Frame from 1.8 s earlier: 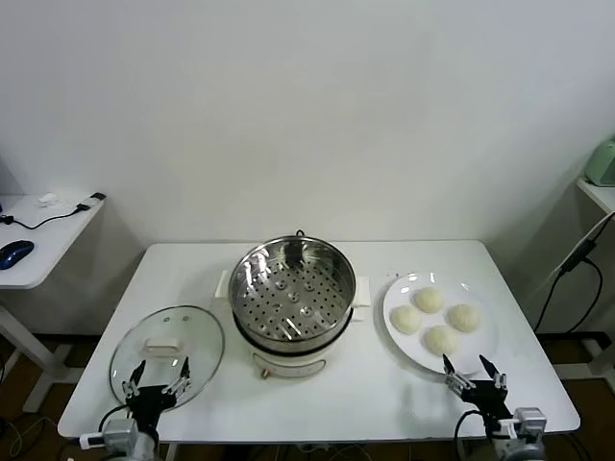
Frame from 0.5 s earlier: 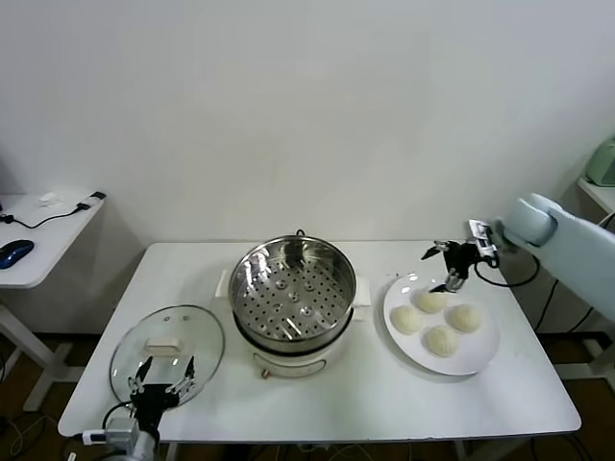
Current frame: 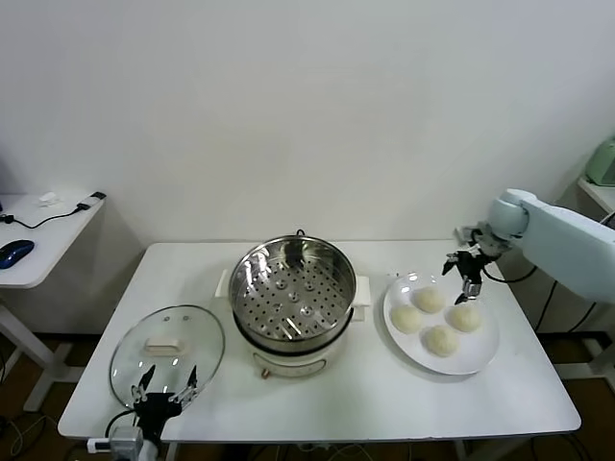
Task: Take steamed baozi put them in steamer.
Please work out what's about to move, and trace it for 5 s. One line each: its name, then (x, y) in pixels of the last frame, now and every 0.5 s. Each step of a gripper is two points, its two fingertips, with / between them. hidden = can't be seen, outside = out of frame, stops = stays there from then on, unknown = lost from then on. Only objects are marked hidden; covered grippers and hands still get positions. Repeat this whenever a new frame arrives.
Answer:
white baozi: (430, 300) (429, 300) (428, 294) (392, 259) (338, 232) (315, 252) (292, 272) stops
robot's right gripper: (446, 279)/(456, 309) (433, 286)/(439, 314) (429, 286)/(432, 308) (388, 225)/(397, 247) (297, 248)/(323, 264) (288, 267)/(314, 274) (280, 269)/(309, 277) (289, 244)/(322, 259) (399, 244)/(421, 273) (422, 290)/(431, 322) (410, 304)/(415, 335)

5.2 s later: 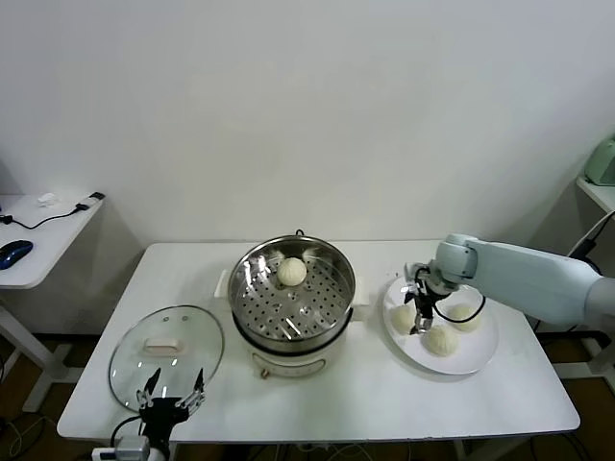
white baozi: (406, 319) (406, 300) (363, 280) (291, 259) (269, 284) (260, 295) stops
white baozi: (441, 340) (441, 340) (441, 340) (441, 340) (441, 340) (441, 340) (441, 340) (441, 340) (441, 340) (443, 341) (440, 318)
robot's left gripper: (159, 371)/(200, 370) (158, 371)/(199, 370) (165, 364)/(206, 364) (167, 362)/(208, 362) (166, 363)/(207, 364) (167, 362)/(208, 363) (168, 359)/(210, 360) (165, 361)/(207, 361) stops
robot's right gripper: (408, 305)/(411, 335) (409, 297)/(412, 319) (366, 231)/(369, 255) (289, 253)/(291, 280) (268, 277)/(270, 302) (265, 276)/(269, 310) (337, 248)/(347, 281) (442, 291)/(454, 325) (451, 318)/(458, 352) (444, 329)/(449, 359) (438, 296)/(446, 324)

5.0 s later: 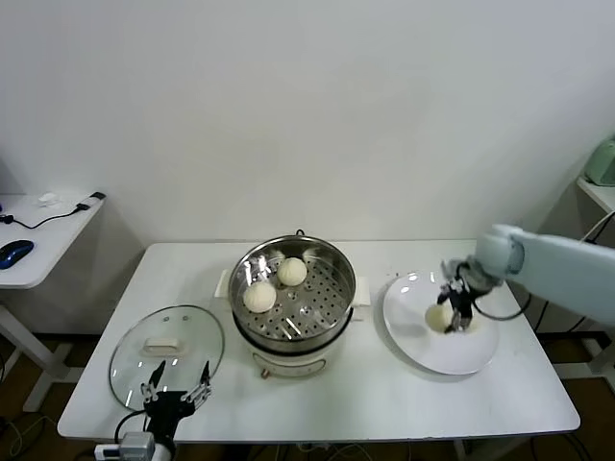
white baozi: (440, 318) (370, 237) (314, 292) (296, 315) (289, 324) stops
white baozi: (464, 318) (464, 318) (464, 318) (464, 318) (464, 318) (464, 318) (464, 318) (464, 318) (464, 317) (464, 316) (446, 283)
robot's right gripper: (438, 296)/(446, 324) (351, 232)/(372, 257) (298, 292)/(330, 304) (279, 321)/(312, 329) (276, 308)/(314, 318) (348, 245)/(379, 268) (451, 258)/(467, 289) (472, 291)/(483, 323) (467, 301)/(475, 332) (464, 306)/(471, 330) (444, 273)/(451, 296)

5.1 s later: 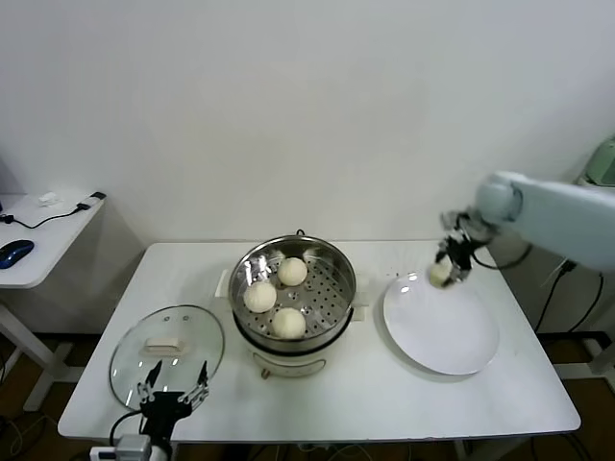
white baozi: (442, 275) (351, 244) (337, 270) (327, 292) stops
robot's left gripper: (160, 363)/(204, 363) (166, 357)/(209, 359) (167, 359)/(209, 360) (166, 359)/(208, 360) (163, 356)/(206, 356) (158, 348)/(201, 348) (155, 337)/(198, 338) (143, 330)/(188, 335) (128, 328)/(164, 342) (144, 340)/(162, 357) (150, 330)/(162, 348)
robot's right gripper: (433, 259)/(440, 282) (347, 235)/(353, 261) (329, 266)/(334, 291) (328, 282)/(332, 308) (323, 262)/(328, 296) (350, 179)/(338, 211) (401, 184)/(373, 205) (437, 279)/(405, 287) (453, 335)/(418, 337) (461, 346)/(425, 345) (462, 349)/(426, 348)

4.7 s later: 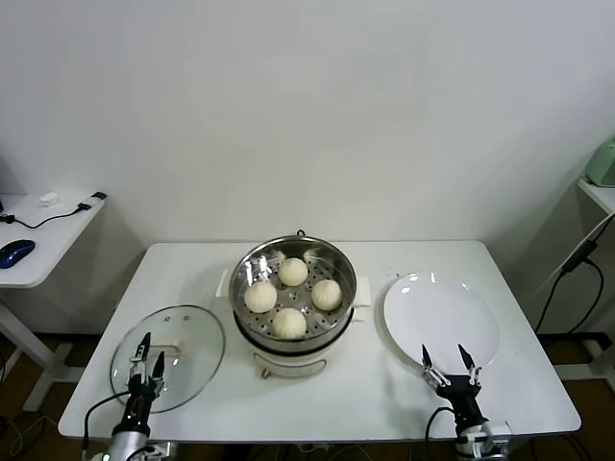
glass lid with white handle: (167, 358) (167, 358) (167, 358) (155, 344) (148, 313) (195, 288) (261, 286) (292, 288) stops
robot's left gripper: (148, 336)/(162, 354) (152, 326)/(162, 345) (156, 333)/(159, 341) (153, 334)/(154, 335) (124, 292)/(126, 294) (171, 256)/(172, 258) (248, 256)/(250, 258) (282, 256)/(283, 258) (286, 259)/(287, 261) (285, 263)/(286, 265) (283, 258)/(288, 275)
robot's right gripper: (462, 348)/(425, 347) (462, 352)/(426, 350) (460, 351)/(424, 350) (458, 349)/(422, 348) (460, 350)/(422, 350) (458, 351)/(420, 352) (461, 357)/(423, 358) (467, 357)/(429, 356) (472, 357)/(434, 355) (472, 357)/(433, 355) (465, 355)/(427, 354)

